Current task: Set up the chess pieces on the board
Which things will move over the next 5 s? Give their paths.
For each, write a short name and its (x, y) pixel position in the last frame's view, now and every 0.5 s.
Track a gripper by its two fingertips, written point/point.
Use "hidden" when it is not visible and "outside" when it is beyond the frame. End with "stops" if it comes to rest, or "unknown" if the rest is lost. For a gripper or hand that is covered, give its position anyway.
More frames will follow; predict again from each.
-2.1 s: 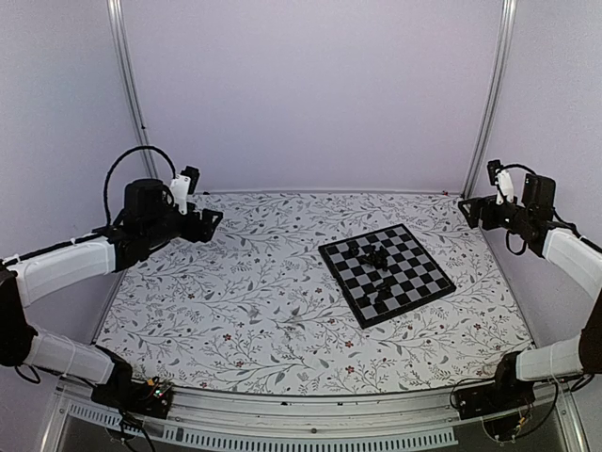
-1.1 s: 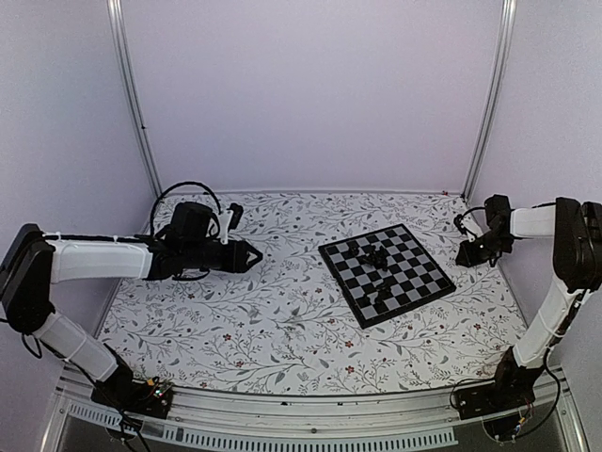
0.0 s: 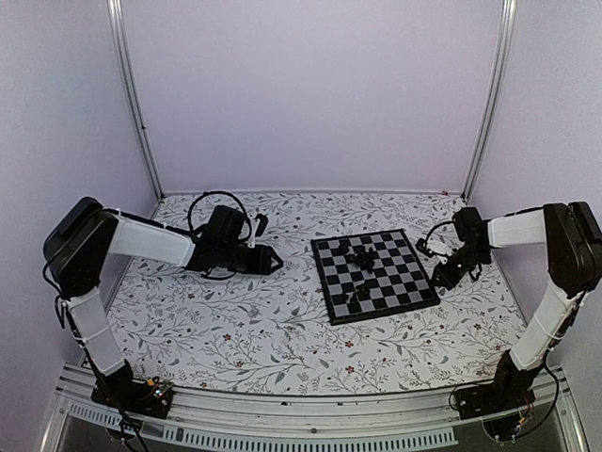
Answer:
black and grey chessboard: (373, 274) (359, 273) (346, 273) (333, 275) (325, 282) (326, 290) (330, 293) (328, 288) (324, 281) stops
black chess piece: (345, 296) (321, 291) (302, 284) (287, 278) (278, 277) (280, 276) (283, 272) (284, 264) (286, 256) stops
black chess pawn: (364, 267) (350, 267) (339, 266) (328, 266) (321, 271) (325, 278) hidden hidden hidden hidden (319, 269)
black chess pawn: (345, 269) (330, 266) (318, 262) (309, 260) (306, 262) (311, 267) (317, 268) hidden hidden hidden (309, 258)
black chess pawn: (364, 287) (343, 286) (327, 283) (310, 282) (299, 283) (298, 286) (298, 286) (297, 277) (296, 269) stops
black chess piece: (363, 255) (352, 254) (342, 253) (335, 256) (332, 263) (338, 272) hidden hidden hidden hidden (334, 264)
robot's left gripper: (268, 264)/(282, 264) (288, 249)/(298, 248) (288, 238)/(297, 237) (295, 236)/(304, 235) (301, 238)/(309, 237) (312, 244)/(319, 243) (319, 245)/(331, 245) (273, 187)/(290, 187) (241, 210)/(259, 211) (219, 215)/(238, 216) (238, 218)/(256, 221)
robot's right gripper: (432, 285)/(433, 284) (418, 292)/(418, 291) (403, 299)/(404, 298) (386, 307)/(387, 306) (370, 327)/(370, 326) (349, 356)/(349, 356) (332, 364)/(332, 363) (306, 351)/(306, 350) (290, 337)/(290, 336) (303, 300)/(302, 291) (435, 220)/(456, 208)

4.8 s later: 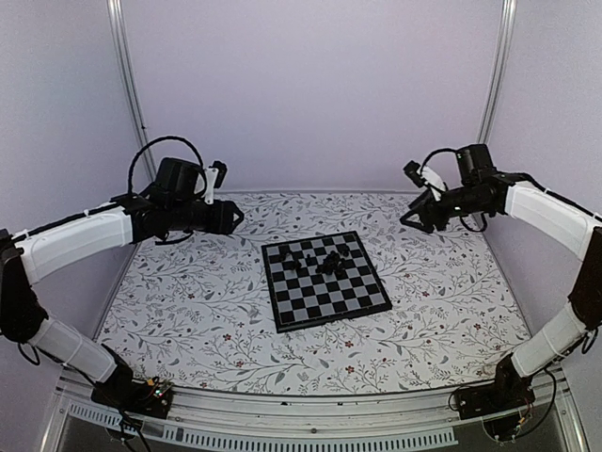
black chess piece: (286, 254) (286, 254) (286, 254) (286, 254) (286, 254) (292, 257) (314, 279) (317, 304) (314, 309) stops
robot's left gripper: (224, 215)/(243, 218) (268, 231)/(281, 234) (273, 247)/(286, 251) (275, 250)/(288, 253) (279, 251)/(282, 252) (282, 250)/(284, 250) (320, 278)/(322, 279) (323, 301)/(325, 303) (318, 306)/(319, 308) (315, 307)/(317, 309) (312, 303)/(319, 311)
robot's right gripper: (400, 221)/(409, 208) (447, 231)/(464, 223) (445, 235)/(458, 224) (443, 237)/(456, 227) (442, 239)/(454, 230) (442, 241)/(453, 232) (441, 243)/(452, 234) stops

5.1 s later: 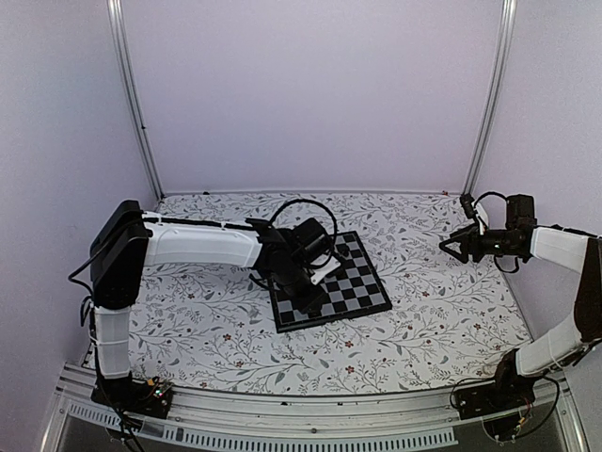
black chess pawn: hidden hidden (319, 269) (319, 269) (316, 269) (302, 274) (291, 293) (286, 301) stops
robot's left gripper: (311, 302)/(319, 311) (325, 248)/(333, 254) (315, 256)/(324, 261) (315, 260)/(322, 265) (316, 268)/(318, 270) (298, 262)/(300, 264) (295, 289)/(297, 291) (287, 299)/(289, 301) (283, 304)/(284, 306) (282, 288)/(291, 296) (301, 243)/(311, 248)

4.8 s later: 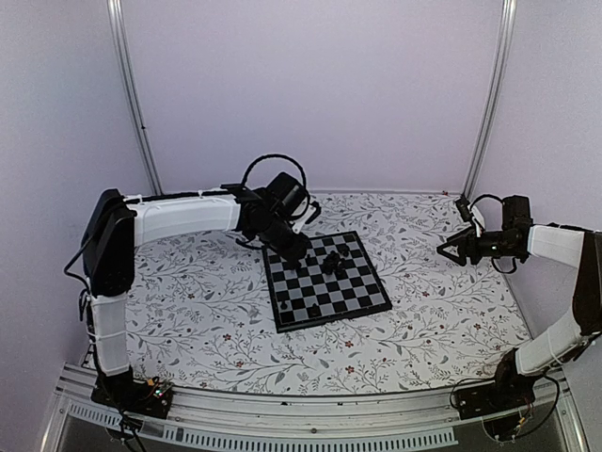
black chess pawn: (309, 258) (309, 258) (309, 258) (309, 258) (304, 257) (293, 287) (294, 299) (297, 302) stops
robot's left gripper: (293, 250)/(303, 256) (304, 247)/(314, 253) (305, 251)/(314, 256) (308, 256)/(311, 258) (304, 243)/(306, 244) (292, 291)/(294, 292) (297, 298)/(298, 300) (299, 301)/(301, 303) (299, 297)/(304, 302) (300, 262)/(312, 271) (286, 236)/(296, 241)

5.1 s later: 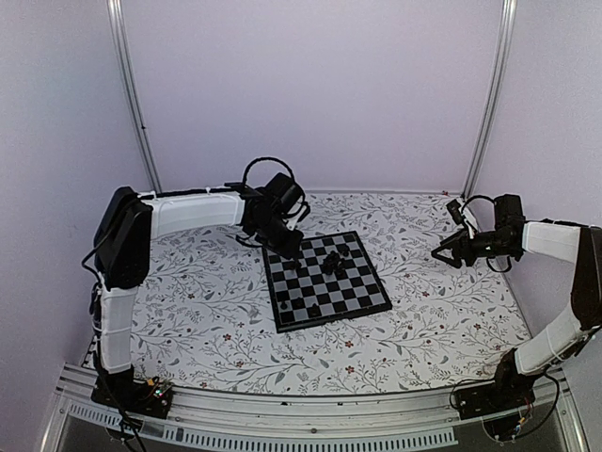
black chess pawn: (296, 266) (296, 266) (295, 266) (299, 267) (315, 279) (313, 290) (311, 296) stops
robot's left gripper: (285, 248)/(296, 253) (286, 257)/(295, 262) (289, 264)/(293, 266) (305, 260)/(307, 261) (317, 278)/(319, 279) (313, 289)/(315, 290) (310, 294)/(312, 296) (309, 299)/(311, 301) (309, 300)/(314, 304) (309, 272)/(318, 282) (284, 201)/(297, 209)
robot's right gripper: (432, 254)/(441, 244) (432, 255)/(441, 246) (432, 255)/(441, 246) (432, 256)/(441, 246) (432, 256)/(441, 247) (432, 256)/(441, 247) (432, 256)/(441, 247) (431, 257)/(440, 247) (431, 257)/(439, 247) (430, 256)/(439, 247) (393, 236)/(397, 226)

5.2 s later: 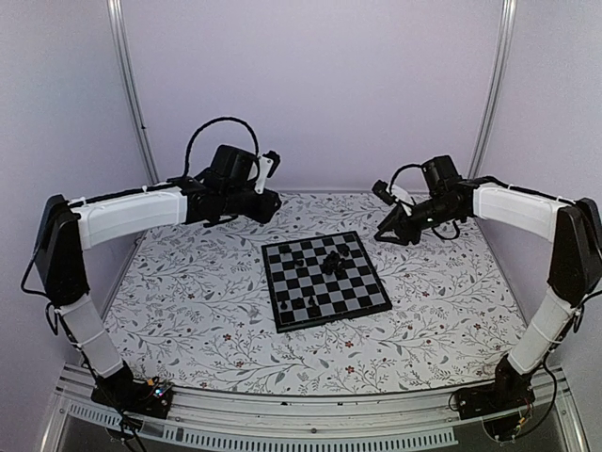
black chess piece: (334, 264) (334, 264) (334, 264) (333, 263) (332, 263) (338, 264) (347, 271) (351, 297) stops
robot's left gripper: (265, 199)/(279, 205) (247, 189)/(269, 194) (255, 189)/(274, 194) (257, 189)/(276, 194) (258, 189)/(277, 195) (259, 193)/(278, 200) stops
robot's right gripper: (376, 238)/(379, 229) (341, 260)/(344, 251) (327, 271)/(329, 263) (329, 270)/(330, 265) (328, 267)/(329, 265) (328, 267)/(329, 265) (346, 272)/(346, 270) (350, 294)/(350, 292) (348, 297)/(349, 295) stops

